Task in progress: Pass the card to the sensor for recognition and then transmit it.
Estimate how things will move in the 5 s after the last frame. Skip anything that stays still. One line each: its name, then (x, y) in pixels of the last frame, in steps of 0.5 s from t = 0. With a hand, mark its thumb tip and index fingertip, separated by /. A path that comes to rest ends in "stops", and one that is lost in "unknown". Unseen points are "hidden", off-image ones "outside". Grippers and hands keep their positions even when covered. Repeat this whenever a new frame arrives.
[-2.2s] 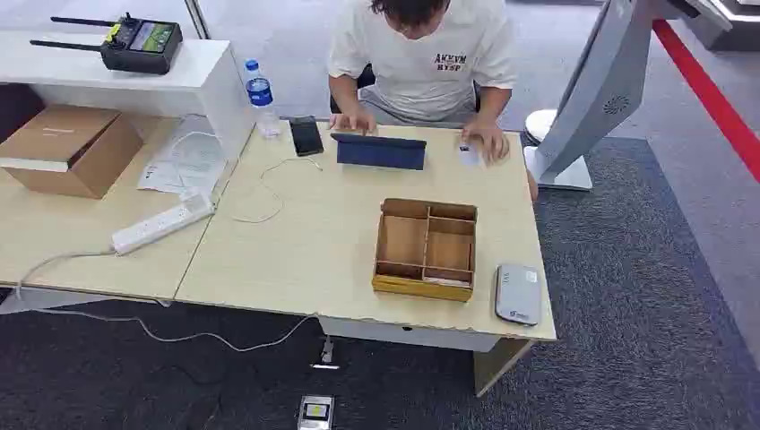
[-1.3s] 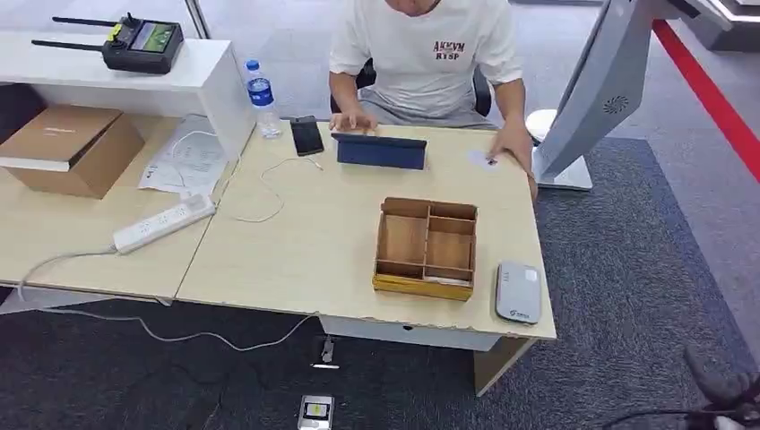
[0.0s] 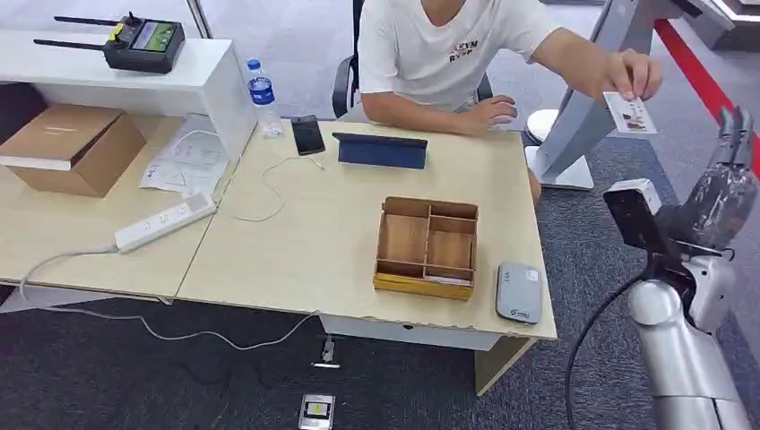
white printed card: (629, 113) (623, 125) (618, 137) (614, 148) (617, 155) (612, 182) (614, 243) (601, 260) (584, 267) (568, 274) (559, 280)
robot hand: (665, 209)/(726, 109) (648, 193)/(683, 120) (631, 178)/(640, 130) (617, 165)/(605, 140) (617, 169)/(602, 148) (612, 192)/(600, 175) (613, 252)/(603, 235) (601, 270)/(591, 253) (585, 277)/(575, 259) (570, 284)/(560, 266) (561, 289)/(553, 271)
human hand on the left: (505, 101)/(517, 112) (504, 103)/(514, 114) (503, 104)/(511, 116) (501, 106)/(506, 118) (495, 107)/(494, 121) stops
human hand on the right: (610, 93)/(628, 96) (606, 106)/(621, 107) (601, 119)/(615, 118) (574, 139)/(585, 138) (476, 178)/(483, 184) (466, 186)/(472, 192) stops

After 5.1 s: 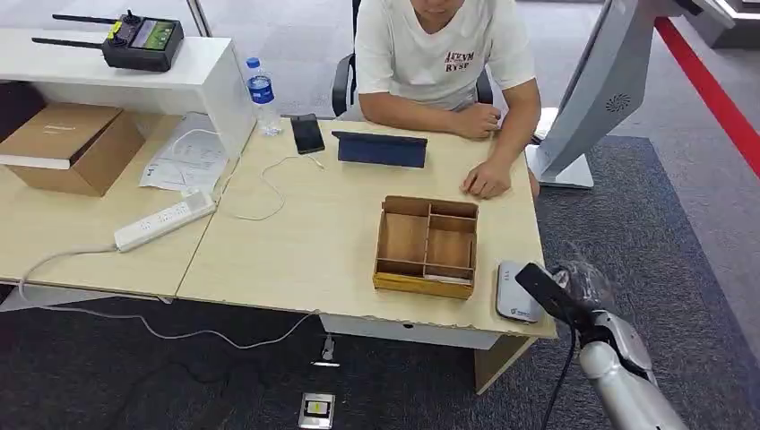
white printed card: (557, 282) (556, 282) (555, 278) (570, 242) (617, 143) (584, 105) (515, 133) (473, 150) stops
robot hand: (559, 290)/(551, 272) (557, 291)/(548, 274) (557, 287)/(547, 271) (572, 252)/(562, 234) (617, 154)/(608, 135) (587, 113)/(580, 89) (533, 122)/(545, 76) (493, 154)/(514, 101) (473, 221)/(487, 183) (475, 256)/(490, 211) (492, 268)/(513, 204)
human hand on the left: (496, 109)/(496, 122) (496, 110)/(496, 123) (495, 108)/(494, 121) (472, 104)/(470, 117) (405, 121)/(395, 128) outside outside outside outside outside outside
human hand on the right: (464, 186)/(471, 194) (464, 187)/(471, 194) (464, 188)/(471, 194) (479, 183)/(488, 189) (542, 150)/(554, 160) (556, 115)/(550, 133) (504, 129)/(510, 141) (474, 139)/(486, 147) (477, 141)/(486, 151) (480, 142)/(488, 154) (483, 144)/(492, 156)

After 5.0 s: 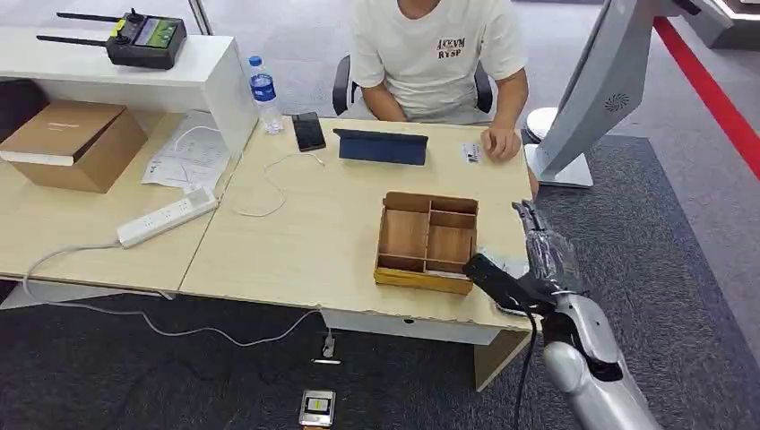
robot hand: (492, 268)/(513, 204) (474, 278)/(492, 219) (459, 286)/(475, 230) (457, 287)/(474, 233) (457, 288)/(473, 236) (452, 284)/(465, 231) (448, 281)/(458, 230) (448, 278)/(447, 261) (449, 276)/(445, 267) (467, 237)/(461, 227) (494, 174)/(488, 162)
human hand on the right: (483, 144)/(492, 156) (483, 144)/(491, 156) (483, 144)/(490, 156) (483, 144)/(490, 156) (483, 145)/(490, 157) (483, 145)/(490, 157) (483, 145)/(490, 157) (483, 145)/(490, 158) (484, 145)/(492, 157) (492, 136)/(501, 150) (506, 122)/(515, 139)

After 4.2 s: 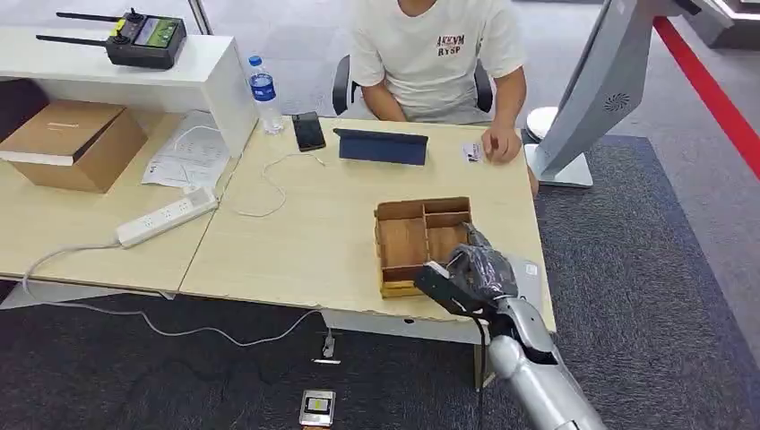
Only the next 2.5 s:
robot hand: (450, 276)/(445, 266) (477, 212)/(472, 201) (505, 149)/(498, 136) (522, 111)/(524, 90) (525, 112)/(549, 71) (528, 114)/(573, 52)
human hand on the right: (484, 145)/(493, 157) (498, 131)/(507, 146) (511, 117)/(521, 135) (509, 120)/(520, 140) (485, 149)/(495, 168) (461, 178)/(471, 196)

